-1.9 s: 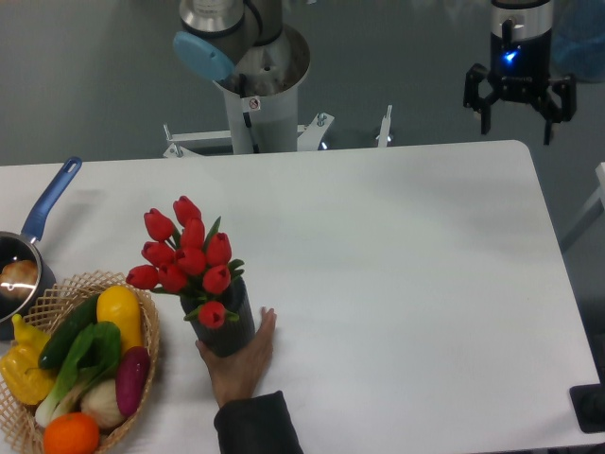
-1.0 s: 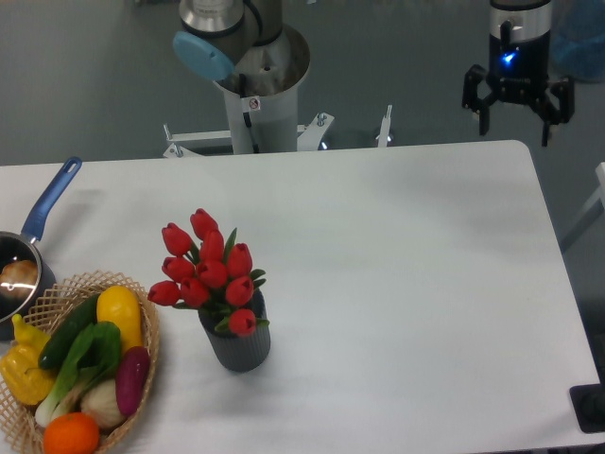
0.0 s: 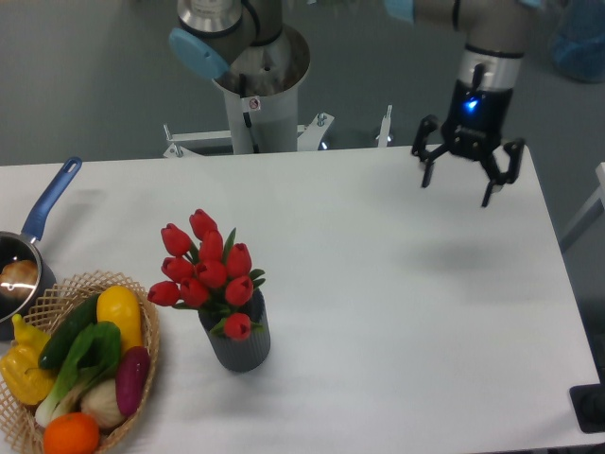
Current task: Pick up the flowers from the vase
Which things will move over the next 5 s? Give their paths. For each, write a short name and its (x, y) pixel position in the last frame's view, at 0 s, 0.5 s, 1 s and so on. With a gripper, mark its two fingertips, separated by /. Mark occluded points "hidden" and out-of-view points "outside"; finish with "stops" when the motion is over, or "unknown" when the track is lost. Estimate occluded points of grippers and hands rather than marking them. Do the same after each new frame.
gripper: (485, 202)/(429, 185) (423, 244)/(368, 218) (354, 277)/(307, 243) (314, 283)/(271, 244) (287, 286)/(248, 246) (269, 291)/(232, 249) (257, 300)/(221, 256) (247, 309)/(213, 263) (241, 311)/(208, 265) (233, 311)/(206, 271) (227, 309)/(207, 279)

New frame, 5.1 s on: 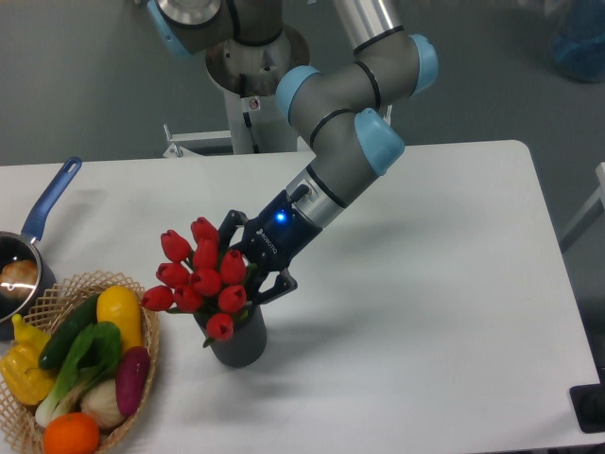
red tulip bouquet: (202, 283) (201, 286) (199, 282) (197, 265) (194, 246) (188, 218) (186, 190) (195, 154) (259, 138) (355, 156) (414, 192)
gripper: (227, 308)/(207, 280) (228, 307)/(210, 281) (225, 302)/(206, 276) (215, 291)/(196, 265) (221, 273)/(200, 247) (209, 251)/(187, 224) (205, 228)/(182, 202) (208, 189)/(184, 164) (257, 176)/(230, 154) (374, 185)/(343, 170) (426, 210)/(396, 200)

